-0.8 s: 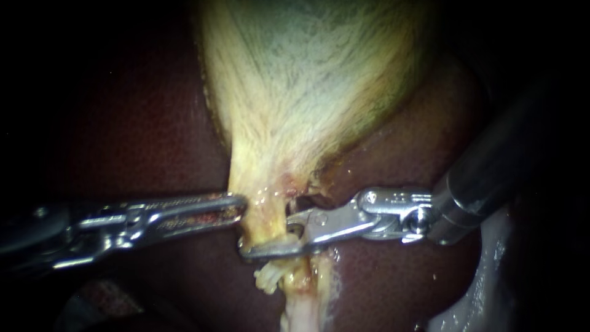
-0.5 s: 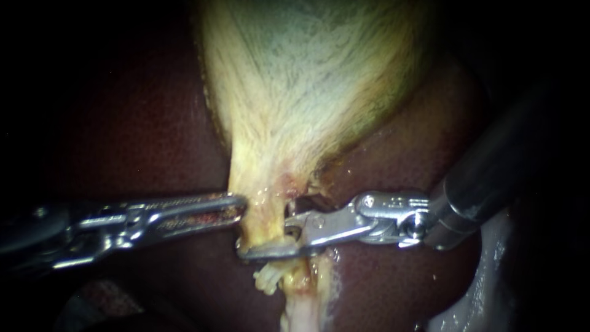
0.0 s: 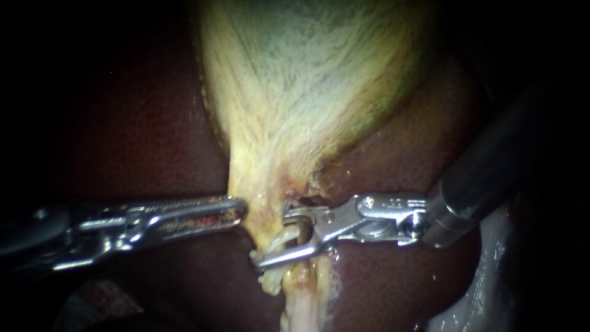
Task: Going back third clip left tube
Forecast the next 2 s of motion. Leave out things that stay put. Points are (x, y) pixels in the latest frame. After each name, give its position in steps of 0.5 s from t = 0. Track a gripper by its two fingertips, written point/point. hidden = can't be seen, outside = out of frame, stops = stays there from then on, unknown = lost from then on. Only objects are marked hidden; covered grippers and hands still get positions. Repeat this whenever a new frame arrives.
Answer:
white surgical clip: (277, 246) (273, 244) (272, 241) (279, 237) (288, 233)
left gripper: (246, 203)/(240, 222) (244, 201)/(238, 221) (244, 199)/(238, 219) (255, 196)/(249, 215) (267, 192)/(262, 211)
right gripper: (275, 212)/(255, 265) (302, 212)/(300, 262) (329, 199)/(337, 251) (347, 181)/(354, 237) (348, 181)/(355, 237)

